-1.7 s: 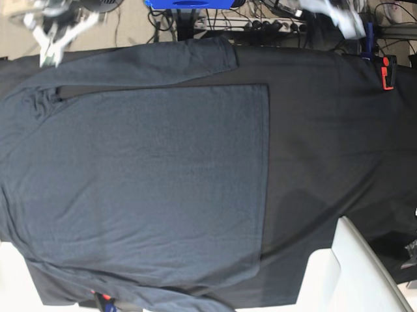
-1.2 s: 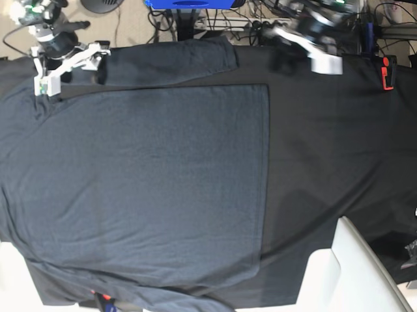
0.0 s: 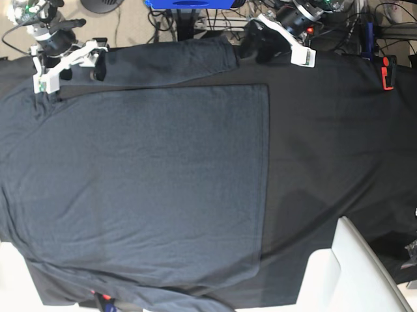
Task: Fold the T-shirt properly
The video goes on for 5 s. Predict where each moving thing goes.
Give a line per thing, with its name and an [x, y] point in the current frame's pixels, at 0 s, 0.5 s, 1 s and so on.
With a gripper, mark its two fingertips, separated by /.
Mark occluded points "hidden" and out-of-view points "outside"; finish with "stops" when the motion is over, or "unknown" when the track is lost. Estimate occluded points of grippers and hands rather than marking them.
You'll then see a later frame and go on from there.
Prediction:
dark blue long-sleeve T-shirt: [130, 175] [130, 175] [130, 175] [130, 177] [130, 181] [129, 185] stops
robot's left gripper: [260, 62]/[244, 58] [252, 66]/[234, 63] [221, 62]/[207, 58] [209, 82]/[209, 81] [199, 131]/[199, 131] [179, 171]/[178, 171] [179, 200]/[179, 200] [165, 187]/[164, 187] stops
robot's right gripper: [98, 83]/[71, 81] [98, 83]/[70, 81] [98, 83]/[70, 81] [98, 83]/[70, 81] [98, 83]/[70, 81] [84, 87]/[57, 84] [84, 87]/[58, 83] [23, 108]/[4, 94] [9, 113]/outside [8, 122]/outside [8, 112]/[6, 109]

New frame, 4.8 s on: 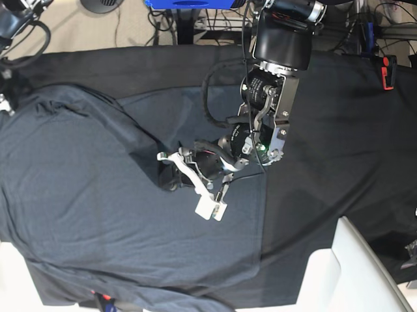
robot's left gripper: [165, 185]/[164, 185] [165, 185]/[164, 185] [165, 197]/[164, 196] [165, 213]/[164, 213] [165, 217]/[164, 217] [169, 231]/[168, 231] [170, 231]/[169, 231] [172, 229]/[172, 229] [172, 229]/[172, 229] [189, 231]/[159, 231] [247, 188]/[210, 175]
robot's right gripper: [8, 114]/[4, 108] [5, 116]/[5, 116] [1, 126]/[1, 126] [5, 139]/[5, 138] [3, 146]/[3, 146] [6, 143]/[6, 142] [4, 149]/[3, 149] [4, 150]/[4, 150] [5, 152]/[5, 151] [6, 168]/[0, 149] outside

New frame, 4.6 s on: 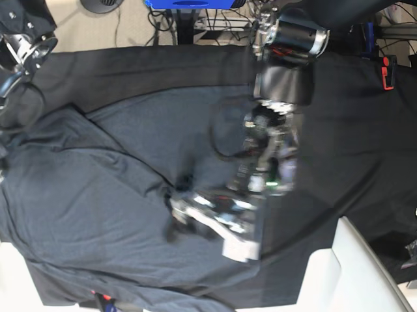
robot's left gripper: [208, 240]/[174, 243] [246, 168]/[220, 158] [231, 120]/[231, 120] [237, 93]/[222, 94] [245, 83]/[232, 86] [256, 76]/[243, 79] [257, 68]/[240, 72] [278, 82]/[258, 91] [262, 95]/[244, 106] [284, 84]/[266, 96] [271, 93]/[254, 106]
robot's right gripper: outside outside outside outside outside outside [3, 143]/[3, 143] stops

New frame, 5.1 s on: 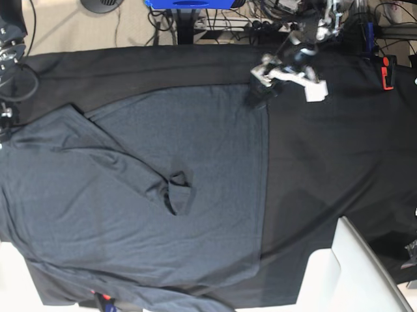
dark blue long-sleeve T-shirt: [133, 190] [133, 191] [132, 193] [133, 191] [134, 184] [136, 175] [137, 170] [137, 166] stops
robot's left gripper: [266, 95]/[250, 107] [253, 102]/[250, 104] [256, 109]/[255, 109] [276, 107]/[276, 107] [282, 92]/[281, 92] [285, 78]/[284, 78] [289, 76]/[288, 76] [289, 73]/[288, 73] stops
robot's right gripper: [2, 141]/[2, 141] [2, 141]/[2, 141] outside outside outside outside outside [1, 92]/[1, 91] [3, 89]/[3, 89] [3, 89]/[3, 89] [8, 95]/[4, 82]

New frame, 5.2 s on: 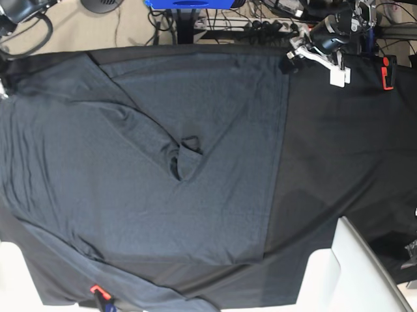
robot's left gripper: [294, 69]/[284, 73] [325, 71]/[305, 82] [337, 77]/[317, 88] [337, 77]/[316, 88] [335, 74]/[315, 86] stops
robot's right gripper: [3, 93]/outside outside [55, 109]/[31, 115] [85, 99]/[62, 112] [103, 98]/[80, 113] [100, 102]/[84, 113] [100, 107]/[87, 116] [98, 106]/[98, 106] [95, 111]/[95, 111] [94, 115]/[82, 123] [103, 104]/[84, 116]

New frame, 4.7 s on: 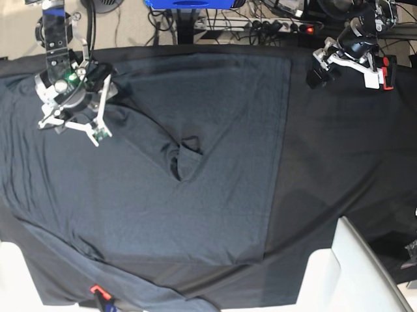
robot's right gripper: [103, 107]/[78, 122] [105, 100]/[87, 112] [105, 103]/[88, 113] [103, 105]/[98, 108] [103, 106]/[87, 116] [104, 102]/[89, 111] [102, 109]/[101, 110] [95, 118]/[95, 119] [88, 141]/[87, 141] [88, 154]/[87, 154] [86, 156]/[80, 158]

